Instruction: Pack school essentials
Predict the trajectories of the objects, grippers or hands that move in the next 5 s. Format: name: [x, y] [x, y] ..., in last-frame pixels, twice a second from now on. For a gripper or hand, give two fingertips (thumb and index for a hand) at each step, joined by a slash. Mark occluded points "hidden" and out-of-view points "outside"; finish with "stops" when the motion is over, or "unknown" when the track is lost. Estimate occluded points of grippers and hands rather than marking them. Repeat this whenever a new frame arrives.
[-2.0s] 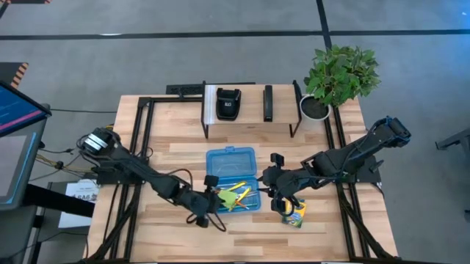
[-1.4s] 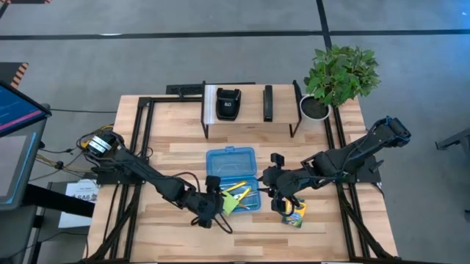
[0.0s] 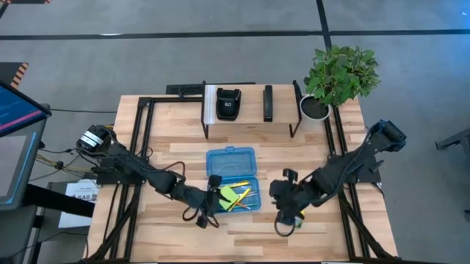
crayon box: [295, 212] [295, 212] [295, 212] [284, 215] [274, 219] [265, 221] [265, 221] [265, 221] [264, 228] [266, 230] [258, 235]
pink plastic case: hidden hidden hidden hidden hidden hidden hidden hidden [386, 9] [442, 78] [464, 168]
gloved hand: outside outside outside outside outside outside outside outside [402, 14]/[397, 21] [464, 77]/[460, 86] outside
robot's left gripper: [230, 202]/[228, 210] [229, 203]/[227, 209] [230, 204]/[227, 210] [230, 204]/[227, 210] [229, 204]/[226, 211] [224, 212]/[221, 218] [229, 231]/[226, 237] [245, 241]/[242, 247] [246, 235]/[244, 241] stops
robot's right gripper: [273, 203]/[274, 194] [283, 208]/[286, 199] [299, 212]/[303, 205] [309, 205]/[312, 200] [297, 209]/[299, 206] [279, 227]/[280, 223] [286, 208]/[287, 205] [274, 213]/[275, 209] [275, 225]/[276, 221] [281, 215]/[282, 212] [272, 230]/[273, 227]

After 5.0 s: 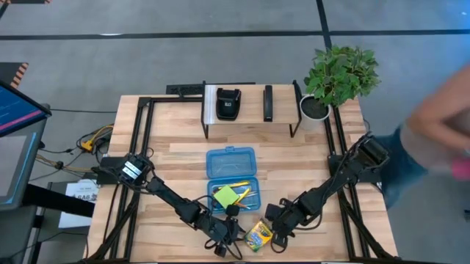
robot's left gripper: [245, 232]/[244, 238] [237, 230]/[235, 236] [240, 232]/[239, 238] [241, 229]/[240, 235] [242, 223]/[241, 229] [239, 224]/[238, 230] [230, 219]/[229, 226] [223, 210]/[221, 218] [223, 211]/[221, 218] [231, 230]/[229, 237] [235, 231]/[233, 237]
robot's right gripper: [272, 230]/[273, 227] [273, 231]/[273, 227] [275, 230]/[275, 226] [272, 236]/[272, 232] [265, 237]/[265, 233] [269, 233]/[269, 229] [261, 234]/[260, 228] [252, 243]/[250, 227] [254, 243]/[250, 223] [269, 236]/[268, 219] [277, 231]/[277, 215]

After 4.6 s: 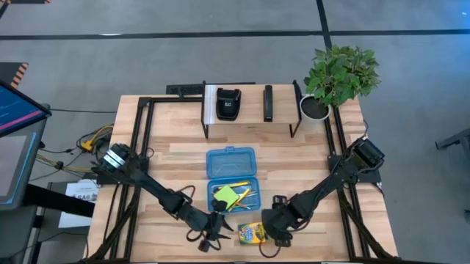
crayon box: [253, 233] [254, 233] [255, 232] [253, 233] [249, 236] [245, 238] [243, 239] [241, 237] [242, 234] [250, 230] [258, 226]
robot's left gripper: [233, 233]/[230, 239] [237, 232]/[235, 238] [240, 228]/[238, 234] [240, 227]/[239, 233] [240, 227]/[238, 233] [239, 227]/[238, 233] [239, 227]/[238, 233] [238, 227]/[237, 233] [236, 228]/[235, 234] stops
robot's right gripper: [274, 235]/[274, 218] [277, 231]/[277, 215] [272, 229]/[272, 213] [263, 228]/[263, 212] [259, 238]/[258, 220] [253, 237]/[251, 219] [247, 237]/[244, 219] [243, 232]/[241, 215] [239, 226]/[238, 208] [241, 225]/[240, 208] [253, 225]/[254, 208]

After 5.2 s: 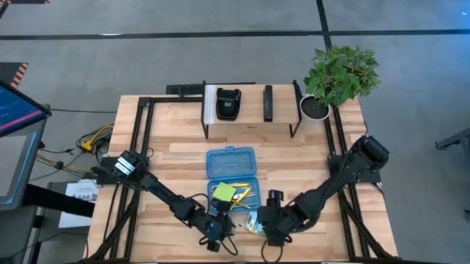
pink plastic case: hidden hidden hidden hidden hidden hidden hidden [464, 169] [460, 91] [438, 32] hidden
gloved hand: outside outside outside outside outside outside outside outside [460, 105]/[451, 104] [429, 38]/[419, 37] outside
robot's left gripper: [235, 228]/[234, 235] [237, 229]/[236, 236] [241, 225]/[240, 231] [243, 221]/[242, 227] [243, 220]/[242, 227] [239, 219]/[238, 226] [239, 221]/[238, 227] [241, 226]/[239, 232] [249, 239]/[246, 245] [257, 230]/[253, 241] [257, 224]/[252, 238]
robot's right gripper: [262, 227]/[263, 210] [268, 232]/[271, 216] [281, 235]/[285, 220] [279, 230]/[284, 216] [278, 229]/[282, 215] [276, 226]/[281, 212] [276, 223]/[281, 209] [277, 219]/[281, 205] [270, 210]/[274, 196] [268, 213]/[271, 198] [265, 216]/[268, 202]

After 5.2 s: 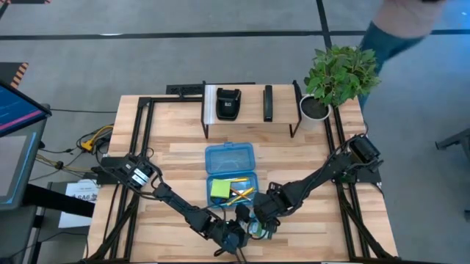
crayon box: [259, 227] [258, 227] [258, 228] [257, 229] [256, 230] [254, 229] [249, 222] [242, 201] [239, 191] stops
robot's left gripper: [257, 221]/[252, 234] [256, 219]/[252, 231] [256, 219]/[252, 231] [255, 221]/[253, 230] [257, 223]/[253, 232] [255, 221]/[252, 230] [251, 215]/[249, 224] [242, 199]/[240, 208] [236, 185]/[235, 194] [215, 183]/[216, 193] [202, 168]/[205, 176]
robot's right gripper: [264, 218]/[267, 204] [263, 221]/[265, 207] [263, 223]/[265, 208] [263, 223]/[265, 208] [261, 224]/[263, 209] [258, 223]/[260, 208] [253, 218]/[254, 203] [242, 203]/[243, 188] [238, 195]/[239, 180] [246, 191]/[246, 177] [253, 173]/[256, 162]

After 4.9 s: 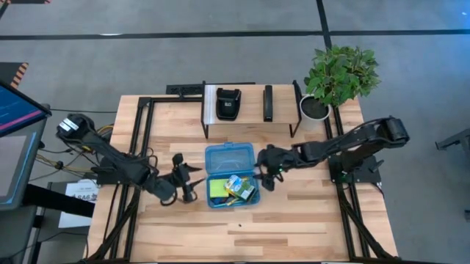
blue plastic pencil case: [231, 175] [231, 175] [231, 175] [231, 175] [231, 175] [231, 175] [230, 176] [230, 179] [230, 182] [231, 187] [231, 192]
robot's left gripper: [203, 170]/[205, 179] [199, 162]/[202, 170] [196, 158]/[199, 165] [201, 159]/[203, 164] [209, 159]/[209, 160] [209, 158]/[210, 158] [209, 156]/[209, 157] [210, 157]/[210, 158] [210, 153]/[210, 154] [210, 154]/[210, 154] [208, 175]/[208, 176]
robot's right gripper: [252, 177]/[254, 166] [255, 163]/[260, 154] [258, 157]/[263, 150] [261, 155]/[262, 153] [256, 155]/[258, 153] [256, 155]/[257, 153] [254, 153]/[255, 152] [253, 157]/[253, 156] [251, 156]/[252, 155] [248, 160]/[248, 160] [248, 184]/[248, 183]

